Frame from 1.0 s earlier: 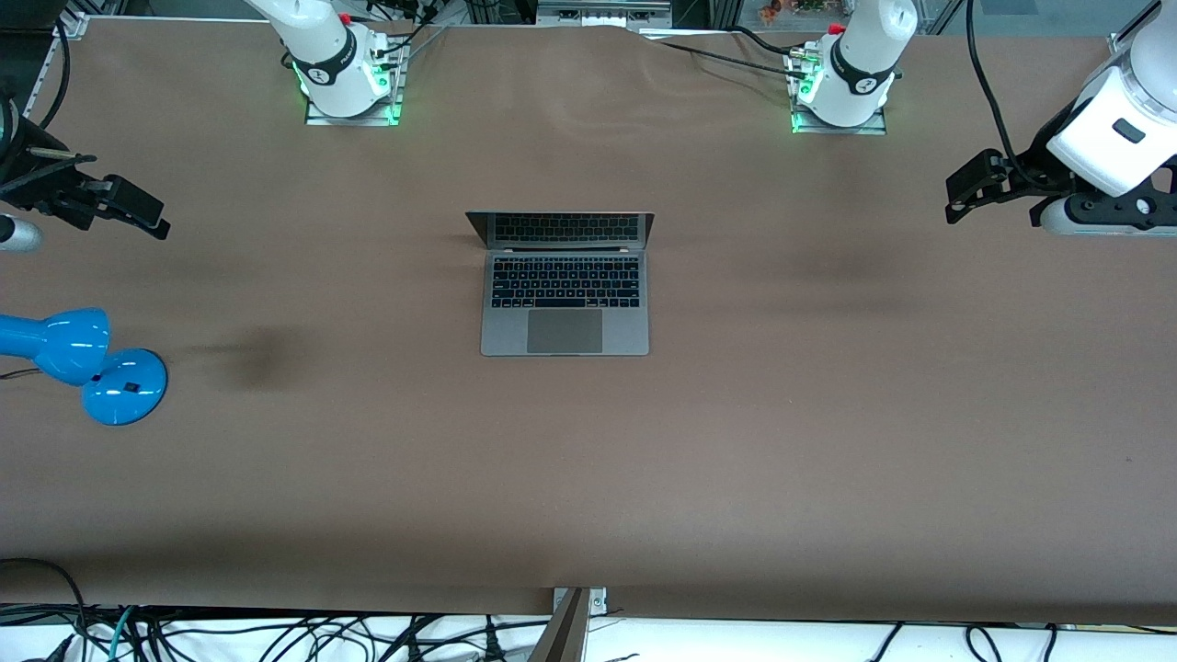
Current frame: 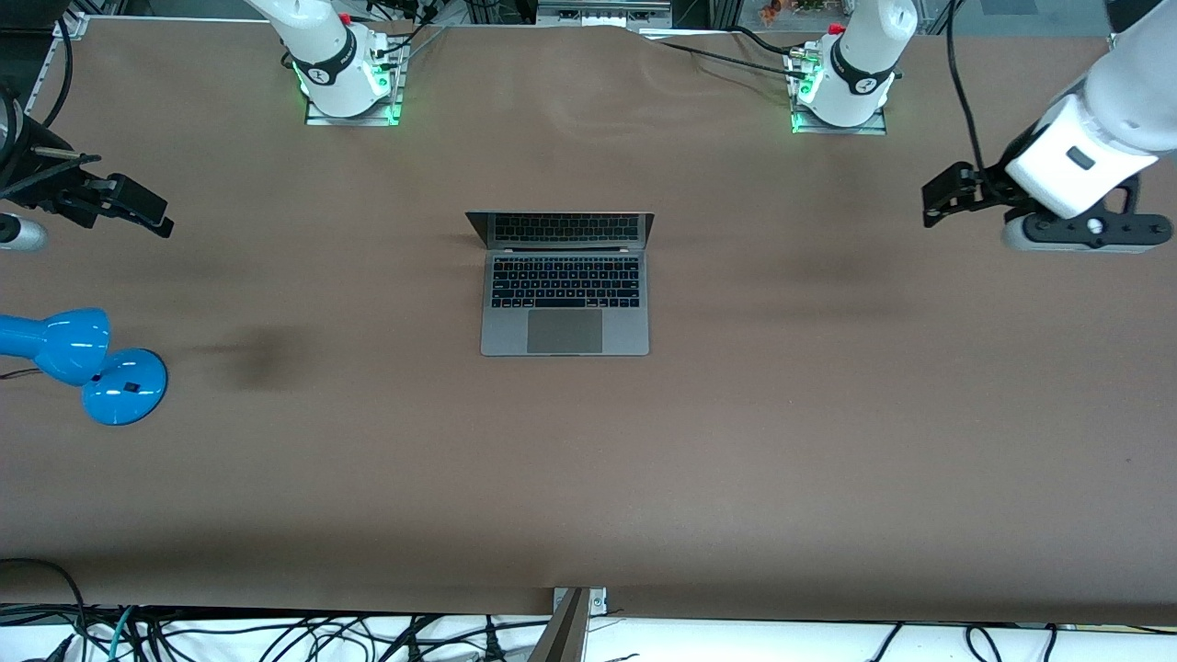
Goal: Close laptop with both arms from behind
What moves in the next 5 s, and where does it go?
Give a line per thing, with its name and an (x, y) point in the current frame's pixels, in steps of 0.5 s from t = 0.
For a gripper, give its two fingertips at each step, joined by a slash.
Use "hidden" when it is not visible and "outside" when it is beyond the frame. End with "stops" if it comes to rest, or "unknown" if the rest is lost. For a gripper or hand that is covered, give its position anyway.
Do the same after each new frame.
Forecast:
robot's left gripper: (926, 217)/(1003, 218) (847, 204)/(920, 202) (773, 173)/(843, 171) (725, 148)/(792, 145) (703, 134)/(732, 132) (692, 143)/(693, 143) (676, 151)/(676, 151) (656, 188)/(657, 188) (642, 212)/(643, 212) (633, 231)/(633, 231) (631, 251)/(631, 251)
robot's right gripper: (97, 223)/(167, 232) (97, 223)/(168, 232) (99, 223)/(170, 231) (204, 215)/(272, 214) (334, 181)/(382, 177) (424, 154)/(426, 154) (486, 166)/(487, 166) (500, 180)/(500, 180) (492, 199)/(493, 199) (495, 233)/(496, 233) (489, 267)/(490, 267)

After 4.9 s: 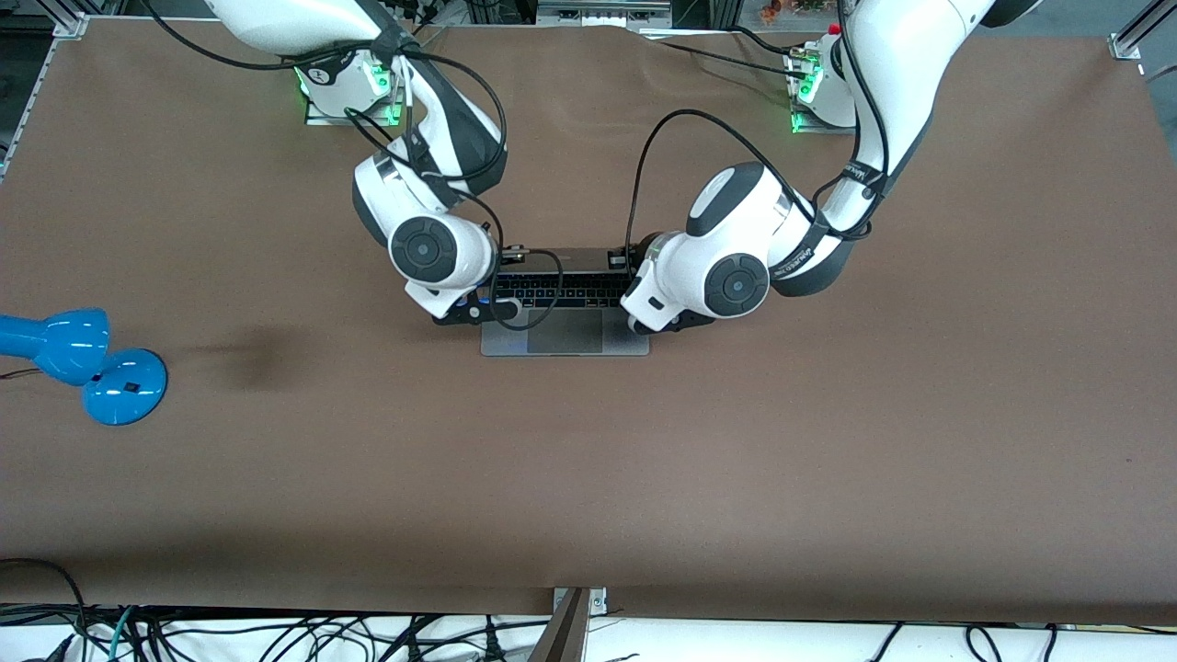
robot's left gripper: (631, 245)/(631, 245) (630, 275)/(630, 275) (638, 303)/(638, 303) (636, 318)/(636, 318) (634, 327)/(635, 327) (634, 329)/(634, 329) (631, 336)/(641, 333) (636, 324)/(682, 313) (687, 283)/(746, 274) (797, 252)/(863, 249) (945, 245)/(1016, 244)
robot's right gripper: (492, 259)/(493, 259) (488, 291)/(488, 291) (484, 311)/(485, 311) (486, 323)/(487, 323) (491, 331)/(491, 331) (493, 333)/(493, 333) (495, 336)/(495, 336) (476, 337)/(499, 334) (366, 342)/(421, 342) (238, 346)/(298, 348) (122, 292)/(192, 298)

